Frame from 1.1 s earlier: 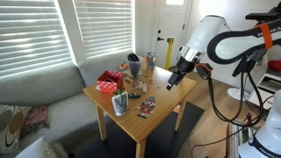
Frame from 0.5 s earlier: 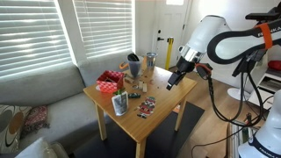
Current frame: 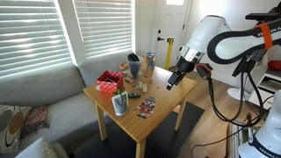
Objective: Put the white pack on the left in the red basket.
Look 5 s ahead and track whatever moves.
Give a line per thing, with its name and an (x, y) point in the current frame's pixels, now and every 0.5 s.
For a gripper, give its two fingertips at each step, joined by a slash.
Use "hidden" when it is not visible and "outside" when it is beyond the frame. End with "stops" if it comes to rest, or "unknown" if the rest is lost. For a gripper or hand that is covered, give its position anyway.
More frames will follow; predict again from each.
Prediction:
gripper: (175, 85)/(168, 89) (175, 84)/(168, 88) (155, 62)/(148, 66) (131, 70)/(126, 76) (127, 70)/(122, 75) (128, 74)/(124, 81) (130, 77)/(131, 86) (129, 79)/(133, 89) (120, 86)/(126, 96) (119, 93)/(122, 97) (123, 93)/(124, 95)

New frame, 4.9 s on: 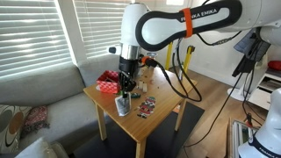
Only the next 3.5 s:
white pouch with green cap: (123, 104) (119, 87) (117, 84) (115, 76) (115, 68) (116, 61) (113, 68) (111, 75)
gripper: (123, 95)/(125, 97) (118, 73)/(119, 76) (118, 76)/(119, 78) (118, 72)/(118, 74) (120, 55)/(119, 57) (118, 53)/(117, 55) (117, 59)/(115, 61) (113, 68)/(111, 69)

